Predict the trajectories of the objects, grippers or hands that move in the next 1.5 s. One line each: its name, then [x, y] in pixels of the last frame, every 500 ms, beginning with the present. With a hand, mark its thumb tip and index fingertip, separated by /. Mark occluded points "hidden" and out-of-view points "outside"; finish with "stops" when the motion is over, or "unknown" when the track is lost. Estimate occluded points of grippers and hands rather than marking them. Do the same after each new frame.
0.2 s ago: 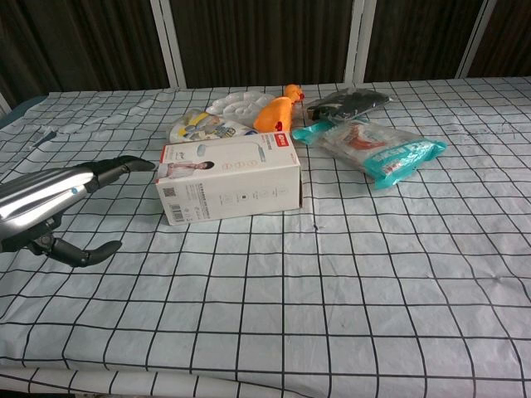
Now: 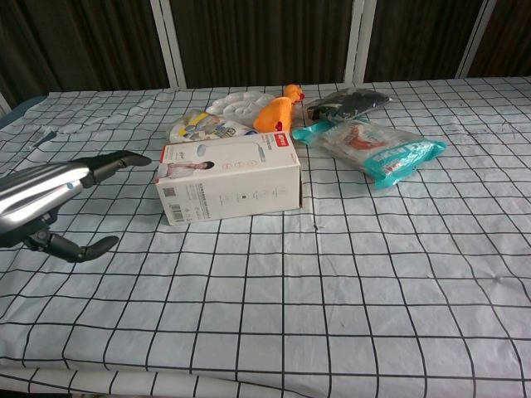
five-fingered robot hand: [118, 239]/[151, 161] [123, 193]/[158, 145] [141, 187]/[175, 152] [83, 193]/[119, 124]

